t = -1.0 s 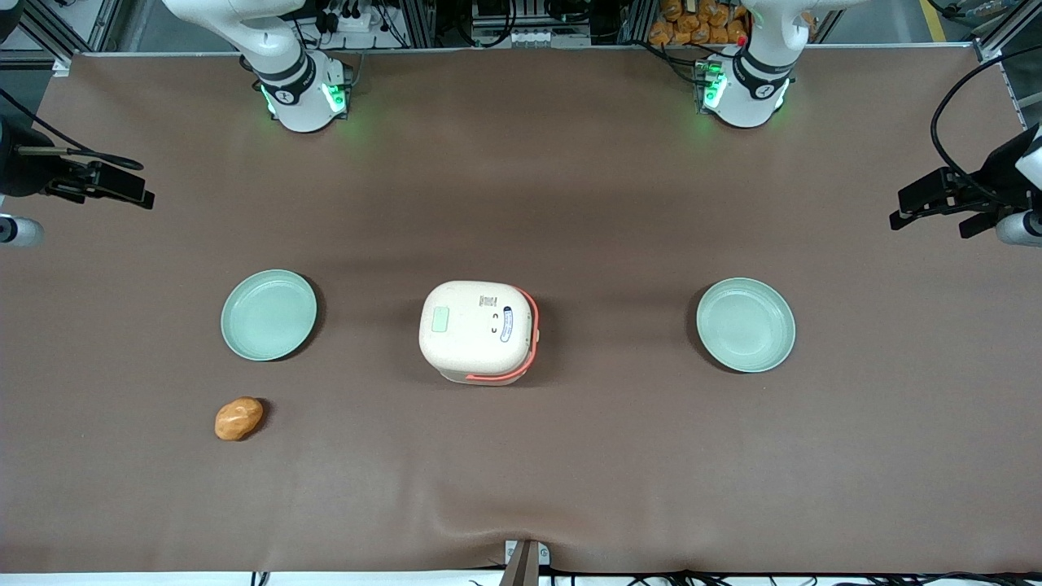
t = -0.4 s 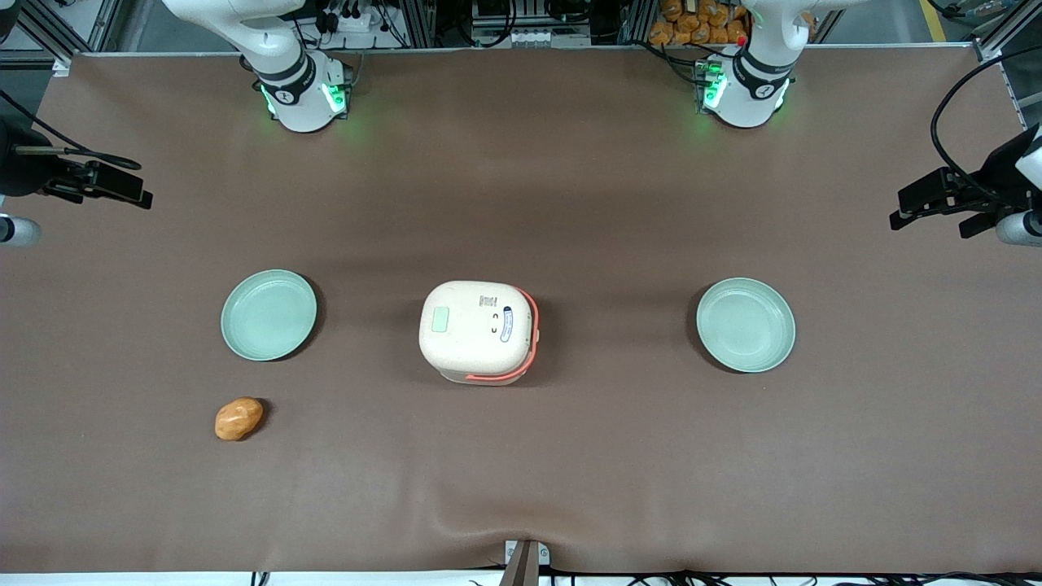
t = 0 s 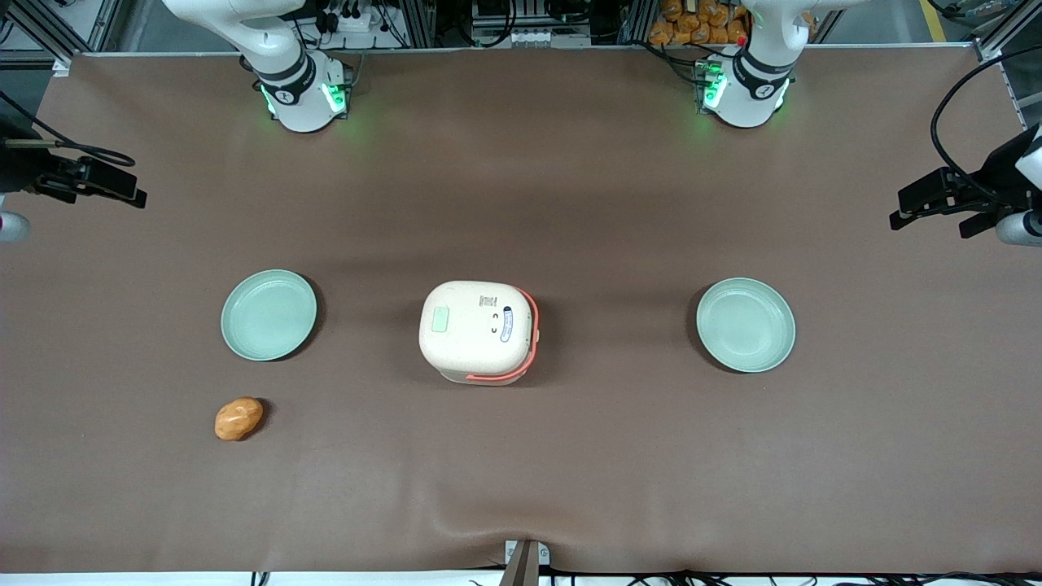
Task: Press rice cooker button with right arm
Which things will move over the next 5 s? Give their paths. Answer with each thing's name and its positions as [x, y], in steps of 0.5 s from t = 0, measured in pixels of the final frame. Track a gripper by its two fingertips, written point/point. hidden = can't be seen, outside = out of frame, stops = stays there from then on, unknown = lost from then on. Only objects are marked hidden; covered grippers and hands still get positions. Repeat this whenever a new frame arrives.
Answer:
gripper: [80, 197]/[143, 201] [127, 200]/[193, 196] [221, 235]/[278, 222] [337, 280]/[347, 278] [410, 308]/[410, 308] [425, 318]/[425, 318] [438, 322]/[438, 322] [440, 323]/[440, 323] [442, 323]/[442, 323] [441, 325]/[442, 325] [428, 331]/[455, 324]

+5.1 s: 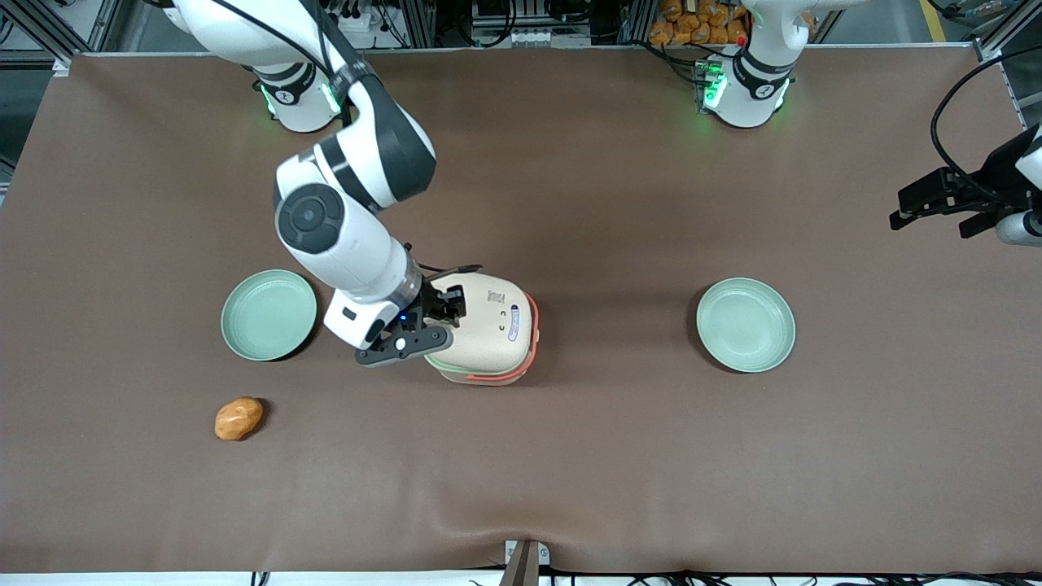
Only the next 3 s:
gripper: [427, 331]/[456, 323] [378, 329]/[434, 315] [337, 311]/[394, 299] [229, 263]/[290, 255] [128, 197]/[195, 198] [83, 172]/[151, 173] [52, 171]/[120, 171]

